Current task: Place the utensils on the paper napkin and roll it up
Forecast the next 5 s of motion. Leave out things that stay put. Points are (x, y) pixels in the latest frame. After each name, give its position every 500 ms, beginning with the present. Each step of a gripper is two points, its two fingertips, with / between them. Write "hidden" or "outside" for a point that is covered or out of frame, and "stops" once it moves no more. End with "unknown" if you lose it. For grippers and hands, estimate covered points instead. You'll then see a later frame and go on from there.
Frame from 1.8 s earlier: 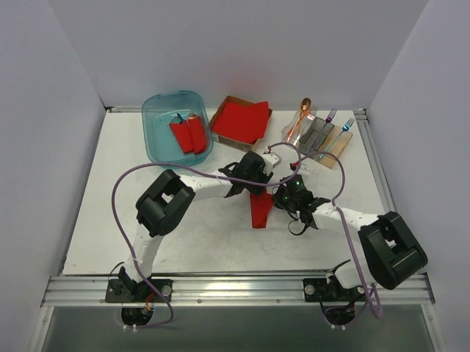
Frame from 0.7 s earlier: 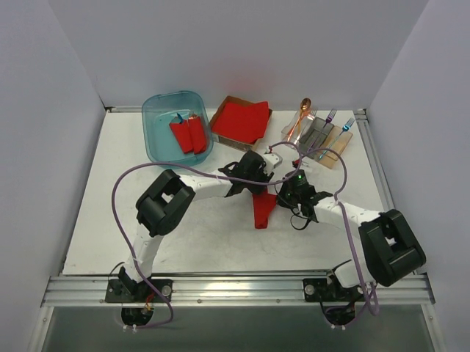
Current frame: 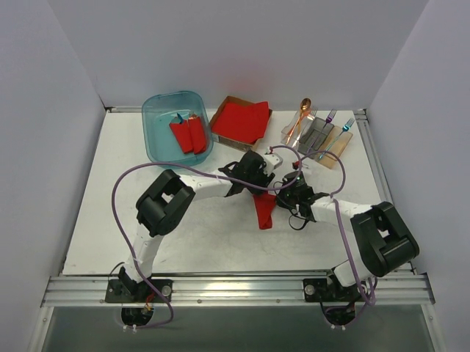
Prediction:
robot's left gripper: (260, 184)/(265, 190) (257, 173)/(265, 180) (249, 159)/(260, 165) (248, 185)/(258, 189) (259, 190)/(262, 191) (257, 189)/(259, 190) (255, 186)/(258, 188) (258, 196)/(260, 196) (264, 209)/(265, 210) (272, 219)/(272, 219) (268, 226)/(268, 226)

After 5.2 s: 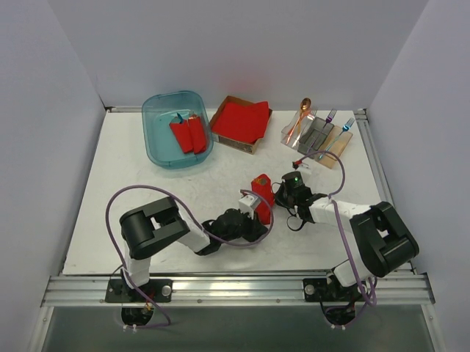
robot's left gripper: (268, 229)/(268, 229) (263, 209)/(263, 209) (265, 219)/(265, 219) (263, 224)/(263, 224) (260, 213)/(261, 214) (259, 206)/(261, 207) stops
robot's right gripper: (275, 196)/(277, 197) (275, 196)/(277, 197) (275, 196)/(277, 197) (275, 197)/(277, 197) (275, 197)/(277, 197) (275, 196)/(277, 197) (276, 194)/(281, 196) (274, 183)/(288, 188) (269, 188)/(281, 191) (267, 188)/(276, 189) (265, 188)/(277, 189)

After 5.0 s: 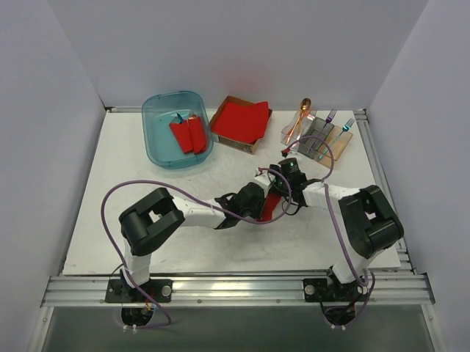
red napkin roll with utensils: (269, 199) (269, 199) (267, 199) (266, 197) (264, 194) (258, 183) (254, 175) (248, 172) (240, 173) (239, 175) (238, 178)
robot's left gripper: (262, 207)/(263, 207) (263, 207)/(263, 207) (262, 207)/(262, 207) (248, 197)/(251, 198) (216, 193)/(238, 198) (210, 182)/(229, 187) (223, 175)/(237, 183) (227, 165)/(239, 172) (231, 158)/(241, 167) (229, 152)/(237, 160) (231, 152)/(237, 157)
robot's right gripper: (265, 188)/(277, 190) (264, 189)/(274, 190) (265, 190)/(268, 191) (265, 190)/(268, 191) (263, 185)/(266, 185) (259, 177)/(261, 177) (254, 164)/(256, 164) (249, 160)/(251, 160) (240, 161)/(242, 162) (235, 165)/(236, 165) (234, 167)/(236, 167)

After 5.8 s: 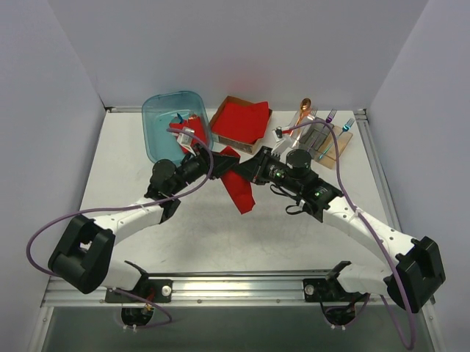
robot's left gripper: (235, 156)/(238, 157) (238, 156)/(240, 157) (240, 159)/(241, 160) (240, 160)/(242, 160) (240, 160)/(241, 161) (243, 161)/(244, 161) (242, 162)/(244, 162) (237, 164)/(239, 164) (237, 165)/(239, 165) (239, 167)/(241, 167) (241, 165)/(244, 165)
robot's right gripper: (233, 168)/(235, 168) (234, 168)/(237, 168) (243, 168)/(252, 168) (248, 179)/(255, 180) (252, 178)/(253, 178) (255, 177)/(257, 177) (256, 177)/(257, 177) (260, 177)/(270, 177) (240, 182)/(252, 179) (237, 187)/(248, 185) (237, 185)/(248, 182)

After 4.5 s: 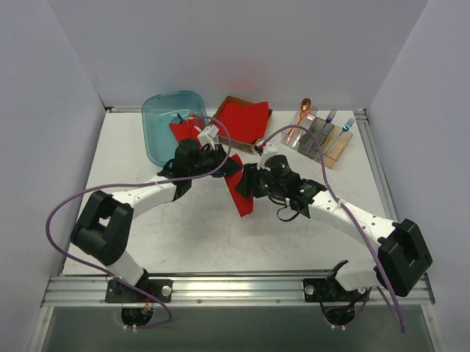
robot's left gripper: (239, 167)/(241, 167) (242, 165)/(244, 165) (245, 166)/(247, 167) (245, 167)/(247, 168) (247, 166)/(248, 167) (248, 166)/(250, 167) (249, 167)/(250, 167) (250, 169)/(251, 170) (247, 171)/(248, 171) (245, 170)/(247, 170) (246, 163)/(247, 164)
robot's right gripper: (237, 187)/(248, 185) (237, 185)/(248, 182) (241, 183)/(248, 182) (241, 185)/(247, 183) (241, 184)/(246, 183) (242, 184)/(247, 182) (245, 181)/(250, 179) (245, 177)/(250, 175) (249, 180)/(257, 178) (250, 186)/(264, 183) (242, 199)/(252, 195)

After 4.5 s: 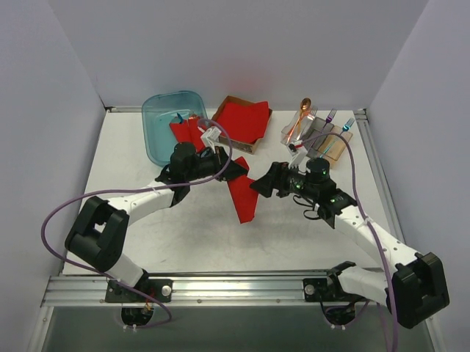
red napkin roll with utensils: (243, 190) (245, 184) (243, 180) (242, 180) (242, 182) (243, 183) (244, 182) stops
robot's left gripper: (245, 170)/(247, 170) (246, 163)/(247, 164) (244, 159)/(245, 159) (244, 159)/(245, 159) (243, 163)/(245, 163) (243, 163)/(245, 163) (245, 163)/(247, 164) (247, 161)/(248, 161) stops
robot's right gripper: (250, 186)/(264, 183) (242, 199)/(251, 195) (244, 194)/(248, 192) (235, 193)/(246, 188) (224, 190)/(237, 184) (232, 187)/(234, 186) (234, 191)/(242, 188) (236, 194)/(237, 194) (238, 200)/(240, 199) (236, 207)/(244, 202) (238, 210)/(248, 204)

